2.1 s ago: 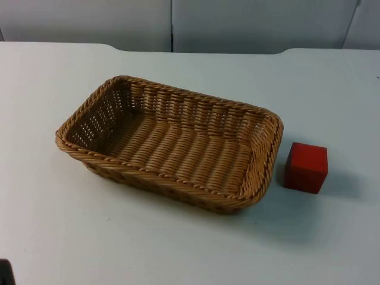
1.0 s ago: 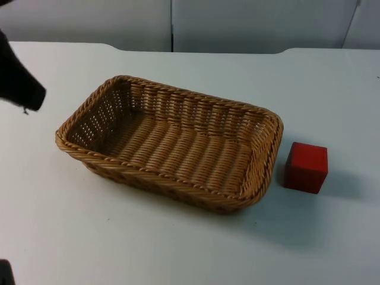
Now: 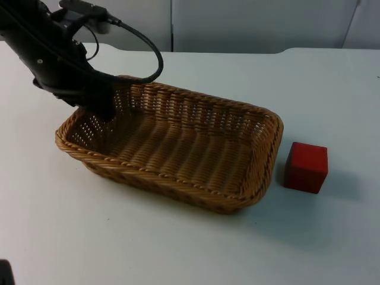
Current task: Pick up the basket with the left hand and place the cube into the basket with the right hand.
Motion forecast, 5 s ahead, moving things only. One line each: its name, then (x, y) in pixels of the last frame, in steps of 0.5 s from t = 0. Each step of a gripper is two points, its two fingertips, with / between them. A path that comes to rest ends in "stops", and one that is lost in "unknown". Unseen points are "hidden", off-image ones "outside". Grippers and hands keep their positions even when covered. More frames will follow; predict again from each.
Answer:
brown wicker basket: (171, 145) (164, 114) (158, 83) (151, 52) (142, 77) (136, 90) (133, 94) (131, 95) (130, 95) stops
red cube: (306, 167) (306, 167) (306, 167) (306, 167) (306, 167) (306, 167) (306, 167) (306, 167) (306, 167) (306, 167) (305, 158)
left gripper: (109, 119)/(90, 118) outside outside outside (53, 40)/(43, 43) (52, 45)/(42, 47) (51, 49)/(41, 51) (51, 49)/(40, 51) stops
right gripper: outside outside outside outside outside outside outside outside (319, 133)/(358, 148) (308, 147)/(352, 160) (296, 151)/(344, 162)

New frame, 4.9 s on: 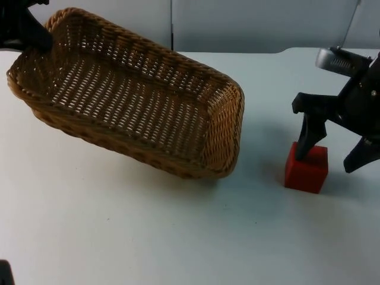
brown wicker basket: (128, 94) (129, 93) (129, 93) (130, 93) (136, 98) (158, 118) (180, 139) (180, 147) stops
red cube: (306, 167) (301, 122) (295, 76) (254, 92) (204, 141) (223, 158) (242, 175) (236, 170) stops
left gripper: (49, 47)/(39, 49) (49, 46)/(39, 49) (50, 46)/(40, 48) (52, 45)/(42, 47) (59, 48)/(49, 51) (81, 71)/(71, 73) (103, 93)/(93, 96) (93, 34)/(76, 39) outside outside outside
right gripper: (298, 158)/(347, 170) (287, 121)/(330, 131) (276, 84)/(313, 93) (234, 94)/(273, 101) (183, 126)/(229, 132) outside outside outside outside outside outside

